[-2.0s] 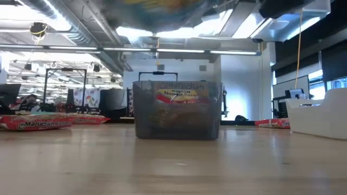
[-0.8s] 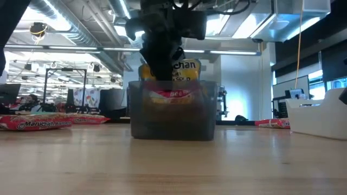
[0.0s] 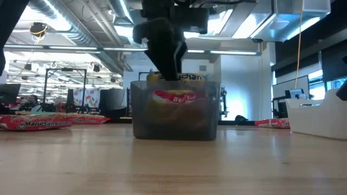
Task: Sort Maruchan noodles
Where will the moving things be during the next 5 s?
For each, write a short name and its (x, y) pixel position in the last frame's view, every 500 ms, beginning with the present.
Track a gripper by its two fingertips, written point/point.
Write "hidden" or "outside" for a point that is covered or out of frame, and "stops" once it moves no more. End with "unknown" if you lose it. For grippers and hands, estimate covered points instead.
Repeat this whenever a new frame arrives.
blue and yellow ramen packet: hidden hidden hidden hidden hidden (14, 131) (18, 131) (38, 138) (110, 143) (155, 145) (167, 145)
left gripper: (171, 82)/(178, 79) (164, 80)/(169, 76) outside outside outside (33, 50)/(27, 54) (43, 41)/(12, 61) (22, 60)/(6, 67) (105, 75)/(96, 75) (95, 60)/(74, 96) (75, 97)/(60, 172)
right gripper: (336, 95)/(346, 99) (336, 94)/(346, 99) (340, 89)/(346, 94) outside outside (333, 54)/(344, 62) (301, 58)/(329, 69) (260, 75)/(312, 88) (247, 84)/(313, 98) (232, 73)/(261, 106) (222, 103)/(246, 127)

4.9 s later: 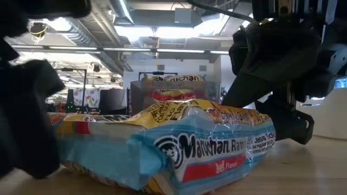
blue and yellow ramen packet: (155, 145) (216, 142) (220, 89) (214, 64) (233, 30) hidden hidden hidden hidden hidden hidden
left gripper: (64, 87)/(46, 174) (120, 138)/(115, 162) (152, 122)/(149, 148) (103, 92)/(95, 104) outside (142, 8)/(113, 26) (143, 8)/(113, 27) (136, 4)/(113, 18) (121, 0)/(107, 10) (118, 13)/(107, 20) (136, 44)/(133, 44)
right gripper: (221, 106)/(244, 127) (225, 95)/(255, 127) (206, 37)/(247, 103) (222, 18)/(247, 87) (237, 4)/(256, 65) (241, 7)/(263, 47) (239, 11)/(262, 42) (249, 7)/(275, 35) (268, 2)/(297, 28) (279, 20)/(311, 39) (278, 69)/(317, 75)

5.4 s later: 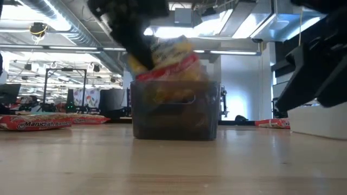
translucent grey plastic bin: (175, 111) (163, 110) (162, 110) (162, 110) (162, 110) (161, 110) (158, 110) (157, 110) (159, 110) stops
blue and yellow ramen packet: (174, 101) (168, 102) (168, 102) (168, 102) (168, 102) (166, 102) (162, 102) hidden hidden hidden hidden
blue and yellow ramen packet: (167, 72) (161, 81) (159, 88) (159, 88) (159, 88) (154, 80) (146, 87) (147, 96) (156, 98) (160, 99) (160, 99)
left gripper: (151, 69)/(154, 62) (146, 71)/(152, 60) (146, 67)/(154, 55) (155, 71)/(159, 61) (159, 81)/(163, 73) (153, 73)/(157, 67) (145, 81)/(150, 75) (148, 82)/(152, 76) (157, 68)/(160, 63) (140, 68)/(145, 64) (85, 89)/(95, 87)
right gripper: (277, 108)/(321, 104) (277, 116)/(322, 113) (282, 122)/(330, 120) (281, 121)/(329, 115) (281, 121)/(329, 114) (281, 121)/(329, 115) (281, 121)/(330, 115) (282, 122)/(333, 117) (284, 123)/(337, 118) (282, 122)/(334, 118) (276, 117)/(322, 115)

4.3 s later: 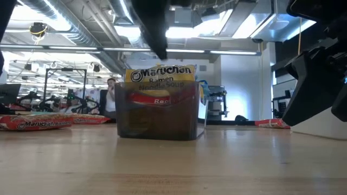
red ramen packet: (34, 122) (34, 122) (34, 122) (41, 126) (50, 130) (49, 140) (46, 145) (46, 145) (57, 154) (144, 155) (144, 155)
left gripper: (163, 60)/(165, 55) (107, 80)/(115, 78) (52, 101)/(64, 101) (47, 111)/(59, 109) (55, 117)/(66, 115) (48, 122)/(60, 118) (46, 73)/(19, 85) (21, 64)/(10, 91) (73, 119)/(65, 122) (179, 106)/(165, 119) (31, 88)/(14, 138)
right gripper: (285, 123)/(339, 119) (278, 119)/(327, 116) (271, 114)/(314, 113) (272, 114)/(317, 114) (274, 115)/(324, 116) (283, 90)/(309, 121) (296, 78)/(309, 121) (305, 68)/(323, 105) (277, 106)/(287, 113) (256, 62)/(243, 115) (229, 74)/(250, 123)

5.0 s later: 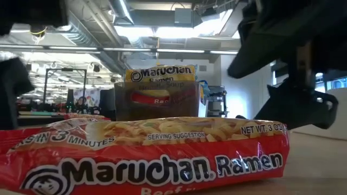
red ramen packet: (144, 155) (171, 138) (198, 121) (218, 106) (233, 80) (274, 43) hidden hidden hidden hidden (192, 5)
left gripper: (31, 88)/(14, 138) (75, 99)/(58, 136) (118, 109)/(103, 134) (135, 95)/(109, 117) (116, 42)/(49, 69) (146, 33)/(74, 63) (108, 6)/(87, 20) (126, 0)/(114, 21) (139, 0)/(128, 23) (151, 6)/(126, 31) (165, 17)/(117, 44)
right gripper: (229, 74)/(250, 123) (207, 64)/(241, 115) (185, 55)/(232, 106) (182, 44)/(228, 86) (213, 34)/(236, 53) (260, 7)/(274, 22) (276, 1)/(286, 11) outside (244, 0)/(250, 4) outside outside

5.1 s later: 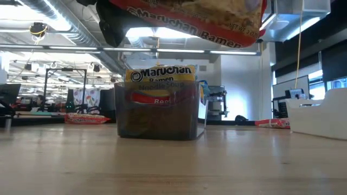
red ramen packet: (192, 5) (192, 5) (233, 2) (298, 11) (324, 53) (324, 82) (321, 93) (321, 102) (324, 106) stops
left gripper: (168, 19)/(115, 47) (168, 19)/(115, 46) (141, 8)/(108, 32) (124, 0)/(101, 25) (154, 0)/(104, 29) (175, 1)/(108, 32) stops
right gripper: outside outside outside (317, 21)/(323, 19) (321, 52)/(325, 50) (322, 78)/(324, 75) (320, 89)/(322, 85) (321, 99)/(322, 95) (319, 99)/(319, 94) (308, 91)/(303, 84) (305, 66)/(297, 64)

